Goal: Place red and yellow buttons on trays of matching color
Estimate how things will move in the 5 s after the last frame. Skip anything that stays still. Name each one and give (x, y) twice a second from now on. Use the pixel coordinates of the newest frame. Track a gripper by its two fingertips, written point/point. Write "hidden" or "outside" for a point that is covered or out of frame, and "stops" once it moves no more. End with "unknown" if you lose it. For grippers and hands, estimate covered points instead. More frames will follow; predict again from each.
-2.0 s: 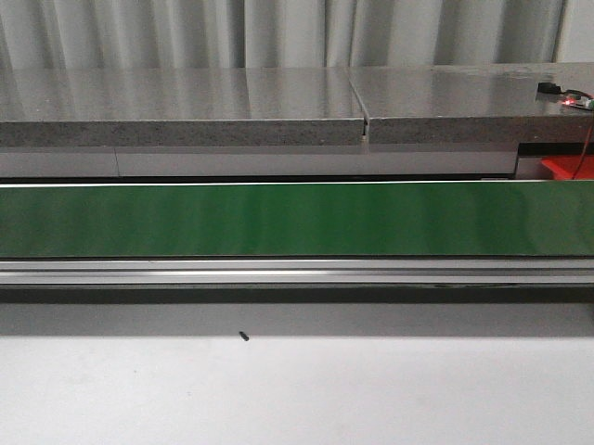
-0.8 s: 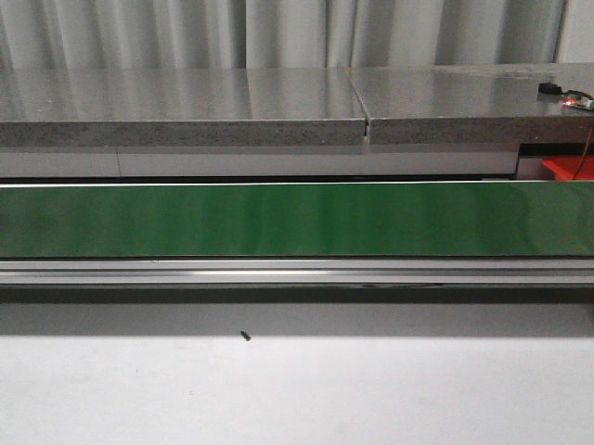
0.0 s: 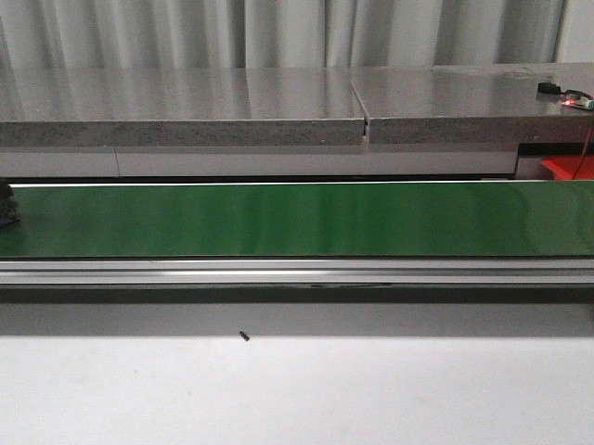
red mushroom push button: (5, 200) (15, 184) (41, 184) (66, 183) (92, 183) (119, 183) (145, 182) (171, 182) (200, 182) (228, 182) (256, 181)

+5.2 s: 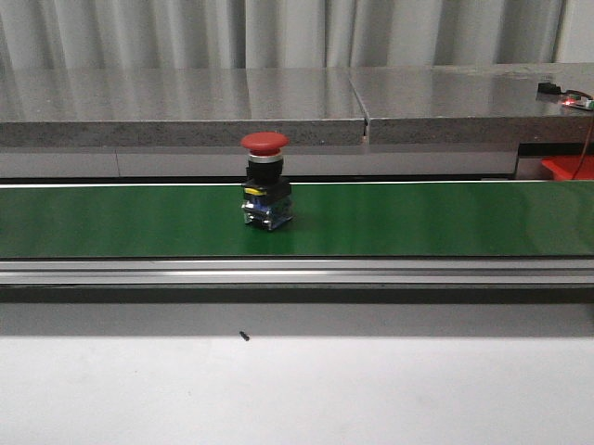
red mushroom push button: (266, 181) (296, 181) (321, 181) (350, 180) (380, 180) (409, 180) (441, 179) (469, 179) (481, 178) hidden hidden
red mushroom push button: hidden hidden (2, 213) (8, 191) (28, 187) (51, 184) (82, 184) (110, 184) (136, 184) (164, 184) (192, 184)
robot's right gripper: outside outside outside outside outside (592, 73)/outside (478, 129)/(546, 133) (465, 167)/(528, 166) (482, 170)/(517, 169) outside outside

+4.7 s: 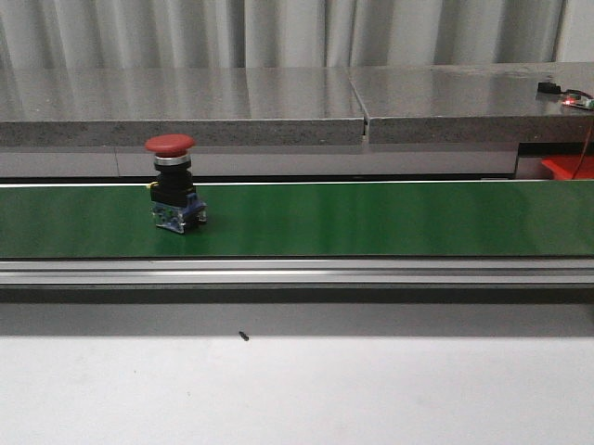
red mushroom push button: (175, 184) (203, 184) (234, 184) (264, 184) (294, 183) (325, 183) (354, 183) (379, 182) (402, 177) (424, 172) (447, 167)
robot's right gripper: outside outside outside outside outside outside outside (504, 145)/(548, 135) (445, 165)/(485, 157) (434, 158)/(470, 151) (445, 157)/(469, 153)

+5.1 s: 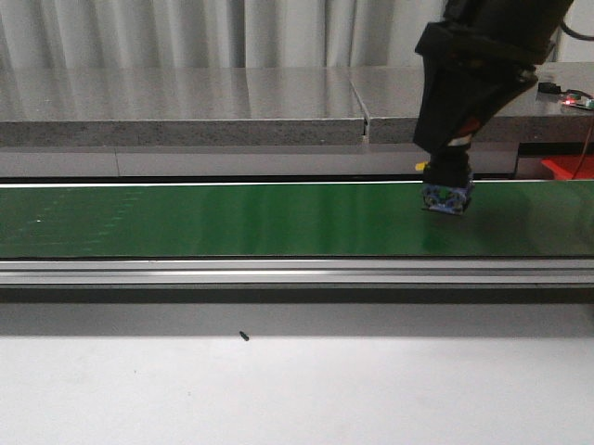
robot's right gripper: (444, 140)/(469, 137) (581, 36)/outside outside outside outside outside outside outside outside outside outside

